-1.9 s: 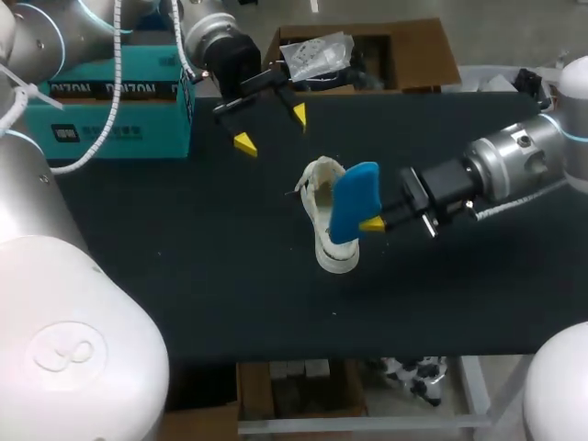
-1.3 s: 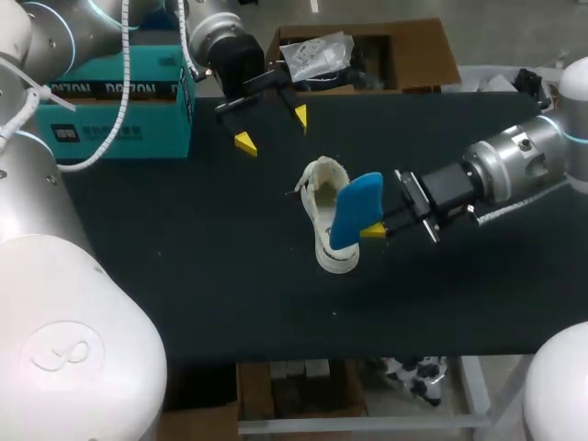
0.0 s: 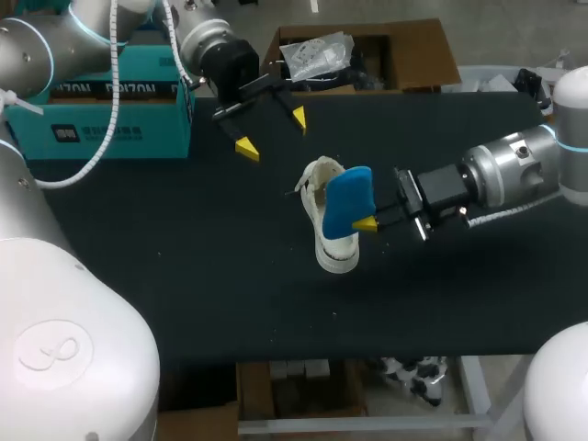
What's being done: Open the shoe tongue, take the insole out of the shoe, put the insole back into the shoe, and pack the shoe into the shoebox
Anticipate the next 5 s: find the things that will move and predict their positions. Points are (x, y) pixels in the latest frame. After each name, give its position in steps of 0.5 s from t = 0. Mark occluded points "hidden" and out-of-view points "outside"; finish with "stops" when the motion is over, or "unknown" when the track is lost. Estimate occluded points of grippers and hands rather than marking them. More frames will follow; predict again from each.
blue and white insole: (348, 203) (346, 200) (341, 198) (334, 202) (331, 206) (331, 205) (331, 205) (331, 206) stops
robot's left gripper: (278, 135) (275, 171) (288, 190) (294, 192) (300, 198) (309, 201) (315, 205) (318, 204) stops
robot's right gripper: (360, 223) (359, 218) (353, 218) (346, 214) (347, 217) (346, 214) (344, 216) (343, 220) (344, 231) (341, 222) (342, 225)

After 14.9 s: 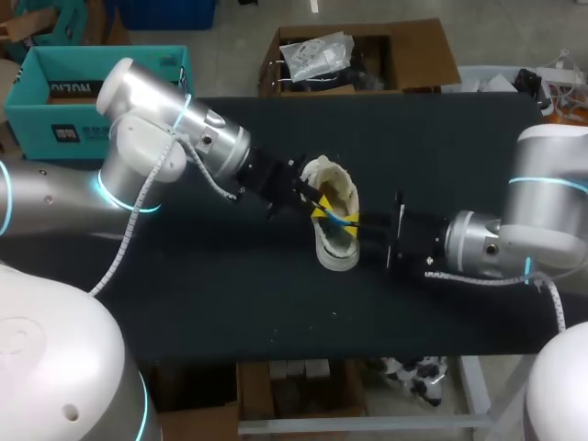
robot's left gripper: (325, 207) (315, 192) (293, 188) (291, 175) (287, 162) (289, 161) (291, 160) (291, 161) (291, 172) (303, 186) (305, 194)
robot's right gripper: (349, 225) (352, 235) (349, 239) (346, 225) (325, 230) (326, 240) (330, 241) (329, 227) (353, 222) (392, 212) (428, 203)

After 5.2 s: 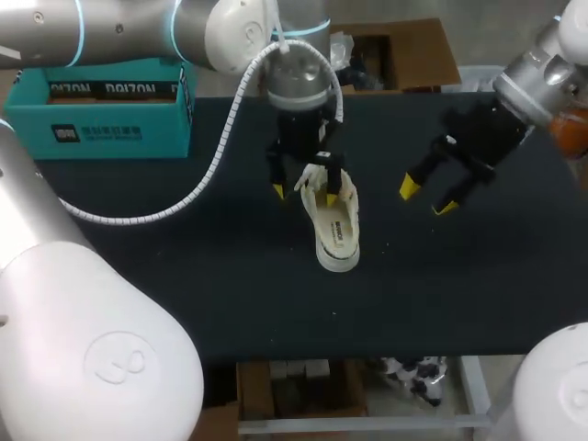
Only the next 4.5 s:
white canvas sneaker: (330, 213) (330, 213) (331, 213) (329, 209) (307, 186) (258, 124) (205, 53) (158, 21) (122, 47) (94, 67)
blue and white insole: (332, 216) (332, 216) (332, 216) (329, 213) (306, 191) hidden hidden hidden hidden (90, 72)
robot's left gripper: (306, 192) (307, 197) (313, 199) (314, 193) (296, 164) (269, 117) (212, 6) outside (91, 16) (84, 40)
robot's right gripper: (427, 200) (444, 199) (446, 201) (450, 204) (476, 202) (474, 209) (475, 209) (475, 209) (452, 206) (452, 203)

